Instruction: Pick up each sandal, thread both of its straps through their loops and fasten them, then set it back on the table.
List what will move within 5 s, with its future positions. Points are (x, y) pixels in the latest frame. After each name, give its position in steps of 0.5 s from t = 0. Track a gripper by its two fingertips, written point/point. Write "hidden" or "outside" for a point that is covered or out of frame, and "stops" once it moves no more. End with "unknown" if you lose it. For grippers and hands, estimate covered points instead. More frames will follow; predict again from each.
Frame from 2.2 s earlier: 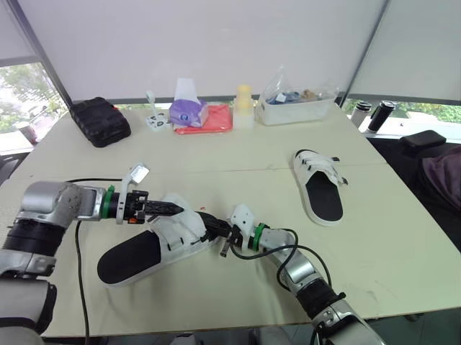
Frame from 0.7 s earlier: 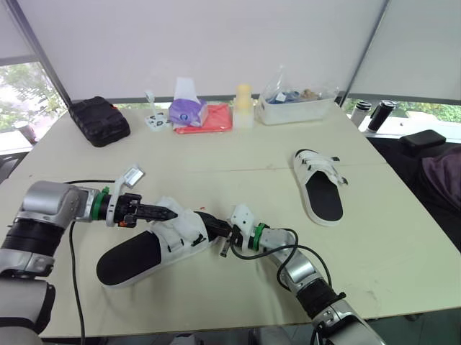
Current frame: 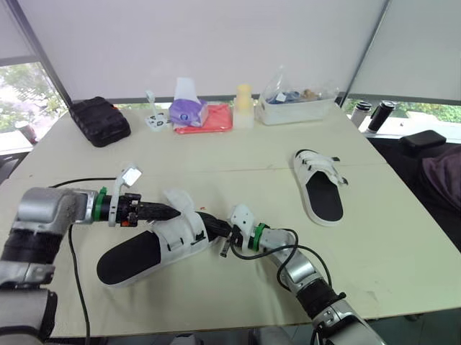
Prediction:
left gripper: (181, 213)/(180, 215) (194, 224)/(207, 234) (203, 220)/(204, 223) (197, 214)/(196, 217) (203, 216)/(202, 218) (203, 226)/(202, 229) (206, 229)/(205, 231) (207, 242)/(206, 244) (204, 223)/(206, 225) (198, 213)/(203, 219) (187, 219)/(198, 231)

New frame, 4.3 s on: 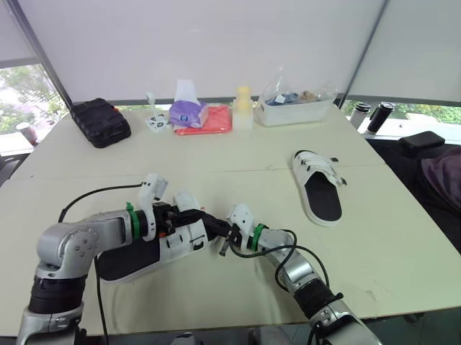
left gripper: (203, 211)/(205, 214) (191, 217)/(200, 226) (180, 222)/(195, 238) (168, 227)/(190, 249) (182, 238)/(202, 260) (196, 248)/(214, 269) (210, 255)/(220, 265) (208, 273)/(209, 275) (204, 291)/(204, 293) (212, 285)/(211, 287) (217, 226)/(217, 228)

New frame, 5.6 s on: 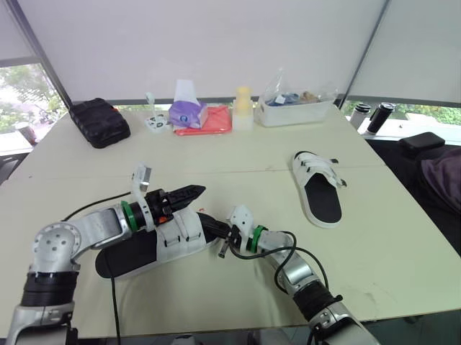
left gripper: (205, 187)/(206, 189) (196, 202)/(194, 219) (188, 218)/(183, 249) (193, 230)/(187, 260) (206, 240)/(202, 259) (219, 250)/(218, 258) (225, 232)/(225, 236) (216, 208)/(217, 211) (204, 200)/(204, 203) (193, 206)/(194, 209) (181, 209)/(183, 212)

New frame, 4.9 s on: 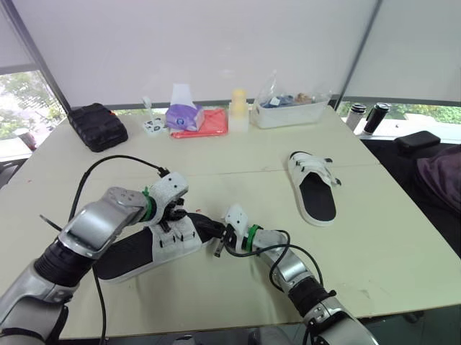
white sandal with black insole: (155, 247) (155, 245) (160, 241) (171, 236) (169, 234) (170, 234) (177, 229) (194, 193) (200, 173) (194, 176) (194, 176)
left gripper: (185, 211)/(187, 214) (165, 199)/(167, 201) (150, 200)/(157, 207) (137, 213)/(155, 228) (154, 232)/(164, 247) (184, 231)/(187, 234) (195, 218)/(199, 219) (202, 174)/(206, 175) (203, 148)/(206, 148) (192, 162)/(203, 161) (184, 184)/(205, 180)
right gripper: (193, 219)/(194, 225) (194, 219)/(195, 225) (205, 219)/(205, 227) (227, 218)/(223, 229) (258, 202)/(245, 229) (264, 211)/(254, 241) (267, 211)/(254, 241) (263, 207)/(250, 236) (261, 205)/(247, 233) (260, 205)/(246, 231) (259, 203)/(243, 228)

